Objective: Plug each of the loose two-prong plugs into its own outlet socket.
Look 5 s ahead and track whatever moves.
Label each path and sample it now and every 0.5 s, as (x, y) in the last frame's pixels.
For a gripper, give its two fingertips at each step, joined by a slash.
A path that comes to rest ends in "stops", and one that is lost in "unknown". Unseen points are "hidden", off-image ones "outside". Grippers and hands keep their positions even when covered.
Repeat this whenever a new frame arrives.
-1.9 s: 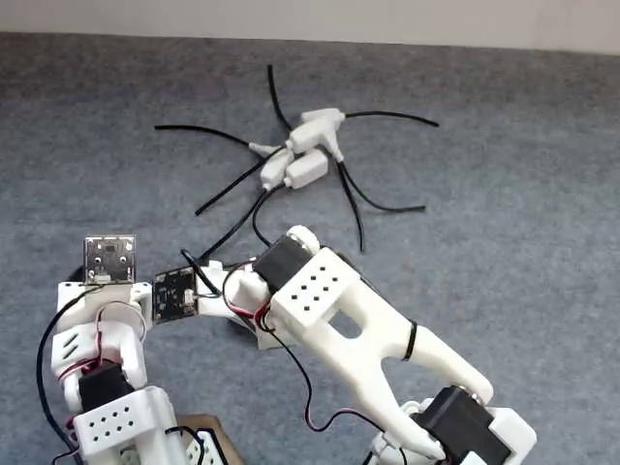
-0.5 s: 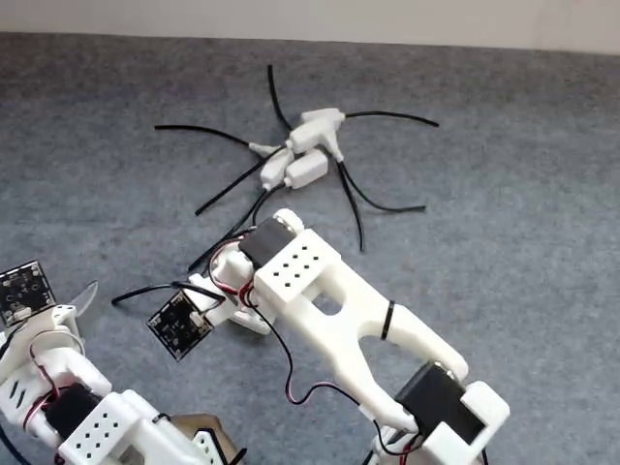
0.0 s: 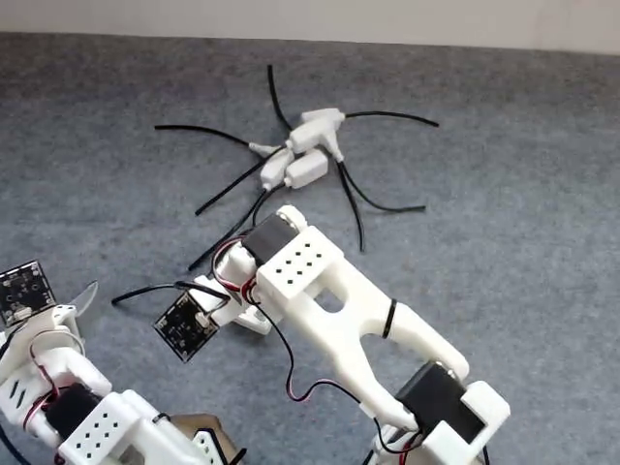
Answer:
right gripper: (242, 305)/(269, 320) (243, 306)/(270, 320) (243, 308)/(270, 321) (240, 309)/(267, 323) (237, 310)/(264, 324) (235, 310)/(260, 326) (233, 311)/(257, 327) (235, 307)/(254, 327) (240, 296)/(251, 324) (243, 296)/(253, 324) (247, 301)/(258, 330)

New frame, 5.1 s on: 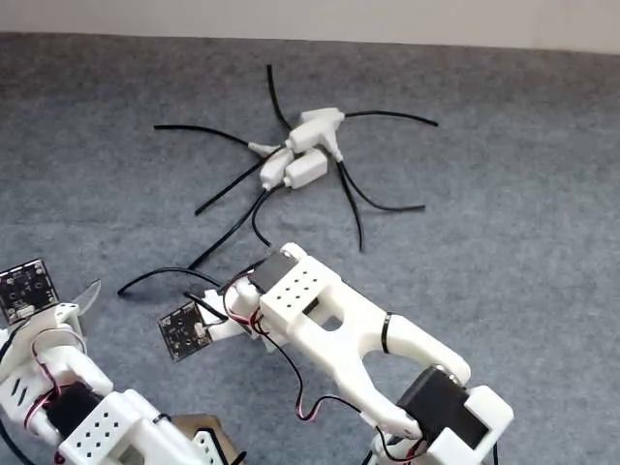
left gripper: (100, 280)/(34, 284) (129, 285)/(39, 296) (184, 309)/(68, 312) (157, 314)/(50, 281) (151, 306)/(46, 271) (145, 307)/(41, 273) (133, 311)/(29, 280) (124, 309)/(21, 282) (111, 305)/(10, 283) (100, 309)/(3, 288) (102, 312)/(3, 289)
right gripper: (247, 301)/(259, 330) (269, 295)/(265, 326) (291, 314)/(271, 337) (287, 322)/(271, 349) (277, 327)/(264, 353) (286, 323)/(272, 349) (289, 323)/(275, 350) (290, 322)/(276, 349) (288, 325)/(274, 351) stops

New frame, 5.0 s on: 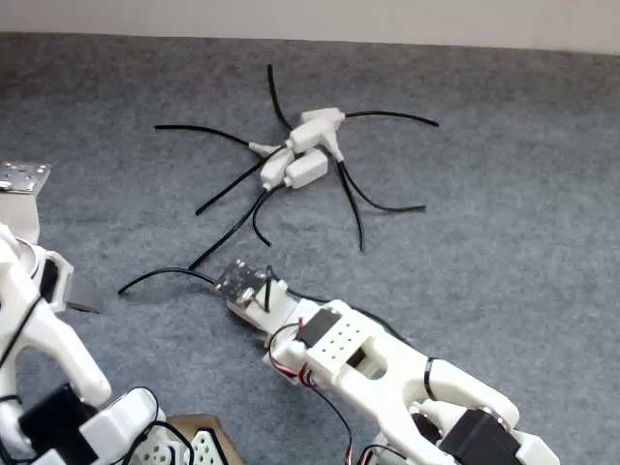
white two-prong plug with black cord: hidden hidden hidden hidden hidden (201, 308) (206, 310) (211, 308) (219, 305) (227, 294) hidden
left gripper: (102, 312)/(3, 289) (100, 321)/(3, 291) (108, 266)/(10, 250) (138, 275)/(51, 248) (168, 284)/(92, 245) (183, 291)/(112, 245) (192, 289)/(118, 251) (198, 287)/(122, 250) (206, 289)/(129, 263) (207, 296)/(126, 272) (187, 300)/(95, 285)
right gripper: (289, 329)/(277, 351) (287, 330)/(278, 346) (292, 290)/(283, 301) (265, 296)/(256, 307) (238, 302)/(230, 312) (217, 306)/(209, 316) (218, 308)/(210, 319) (222, 307)/(214, 318) (229, 304)/(221, 314) (239, 295)/(233, 306) (239, 303)/(239, 312)

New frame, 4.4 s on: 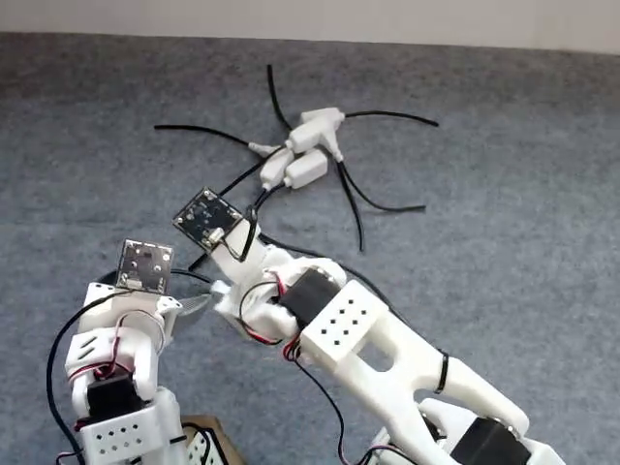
white two-prong plug with black cord: (227, 294) hidden hidden hidden hidden hidden (235, 249) (226, 273) (223, 299) (226, 306) (231, 319)
left gripper: (211, 295)/(132, 269) (191, 299)/(101, 282) (171, 303)/(71, 296) (158, 303)/(51, 302) (172, 290)/(74, 283) (186, 277)/(98, 263) (205, 274)/(125, 251) (213, 282)/(134, 252) (212, 284)/(134, 252) (214, 287)/(135, 254) (216, 292)/(138, 259)
right gripper: (239, 294)/(232, 304) (239, 301)/(238, 311) (239, 309)/(245, 317) (239, 311)/(249, 318) (243, 290)/(247, 298) (248, 268)/(244, 277) (248, 252)/(240, 262) (241, 276)/(233, 287) (235, 300)/(228, 311) (236, 306)/(227, 317) (239, 301)/(228, 314)

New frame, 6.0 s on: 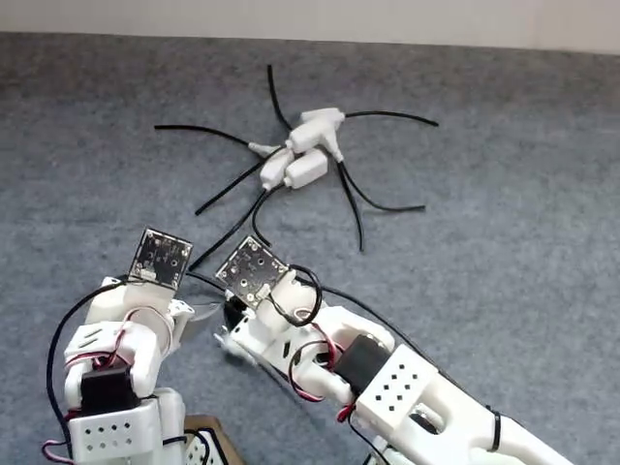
white two-prong plug with black cord: (242, 353) (246, 357) (246, 357) (246, 357) (246, 357) (247, 357) (249, 354) (251, 352) (255, 346) (261, 339) (245, 332)
left gripper: (221, 303)/(143, 271) (191, 283)/(108, 267) (152, 248)/(49, 246) (120, 218)/(12, 225) (85, 195)/(0, 210) (59, 184)/(0, 202) (58, 192)/(0, 209) (57, 200)/(0, 216) (105, 231)/(42, 233) (186, 277)/(112, 256) (213, 299)/(136, 269)
right gripper: (244, 288)/(228, 306) (241, 307)/(224, 331) (237, 325)/(222, 354) (239, 334)/(226, 361) (243, 341)/(231, 363) (244, 343)/(234, 361) (247, 341)/(237, 357) (249, 340)/(240, 352) (253, 333)/(244, 344) (257, 323)/(248, 334) (251, 325)/(242, 335)

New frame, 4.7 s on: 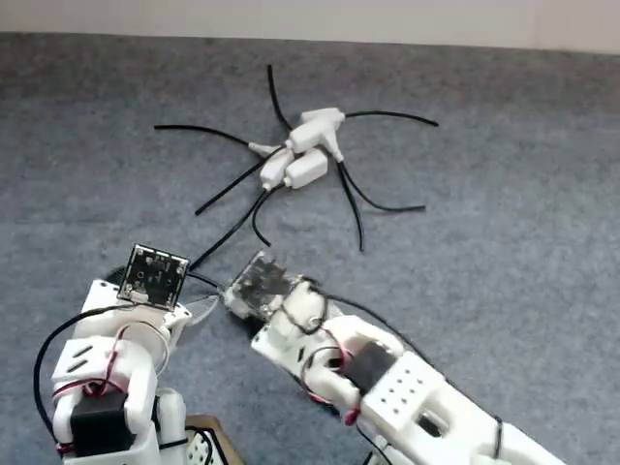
white two-prong plug with black cord: (263, 336) (233, 328) (228, 339) (227, 334) (239, 314) hidden (225, 225) (219, 234) (217, 245) (233, 251) (218, 247)
left gripper: (219, 295)/(139, 265) (209, 301)/(134, 271) (205, 310)/(134, 281) (207, 320)/(137, 286) (191, 302)/(116, 282) (169, 291)/(92, 287) (146, 295)/(72, 298) (134, 296)/(62, 302) (127, 296)/(56, 304) stops
right gripper: (259, 319)/(250, 329) (245, 328)/(237, 339) (241, 340)/(233, 351) (238, 334)/(229, 345) (248, 314)/(239, 325) (237, 298)/(232, 311) (226, 234)/(222, 248) (218, 229)/(215, 242) (215, 239)/(213, 253) (232, 245)/(231, 259) (217, 242)/(215, 255)

